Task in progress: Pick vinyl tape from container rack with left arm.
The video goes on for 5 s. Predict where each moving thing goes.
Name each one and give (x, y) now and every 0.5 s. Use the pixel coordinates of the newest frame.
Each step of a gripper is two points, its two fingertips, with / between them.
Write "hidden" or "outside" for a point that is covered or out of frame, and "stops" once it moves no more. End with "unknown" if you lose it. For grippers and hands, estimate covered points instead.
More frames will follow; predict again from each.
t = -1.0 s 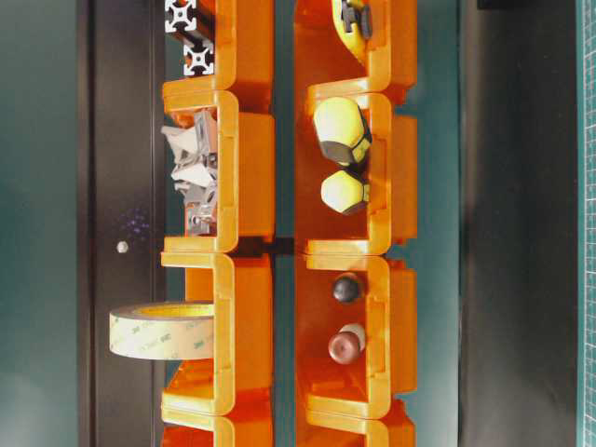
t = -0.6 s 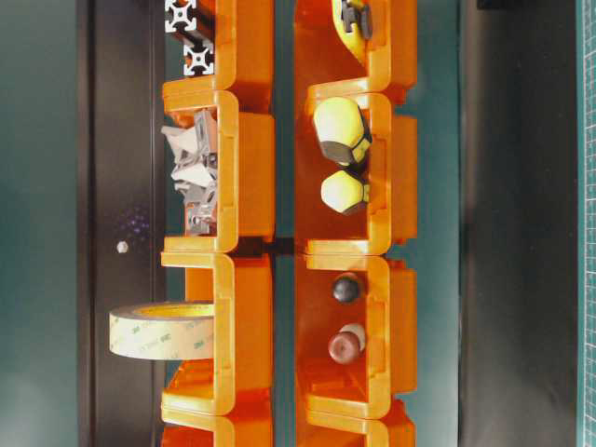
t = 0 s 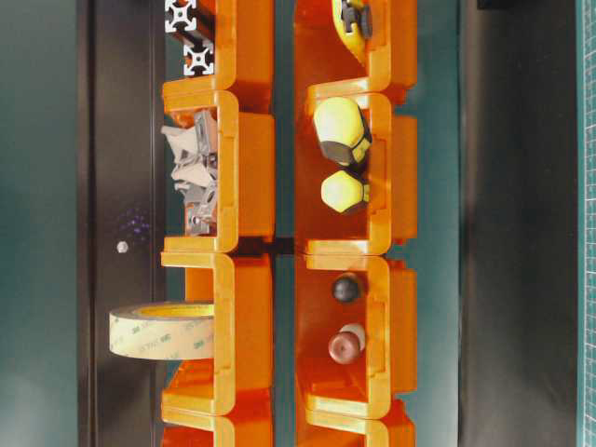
red vinyl tape roll: (190, 441) (190, 441) (190, 441) (190, 441) (173, 443) (17, 425) (26, 403) (262, 367) (503, 330) hidden hidden
black robot gripper: outside outside outside outside outside outside outside outside (594, 365)/(561, 343) (517, 377)/(493, 358) (414, 393)/(403, 378)

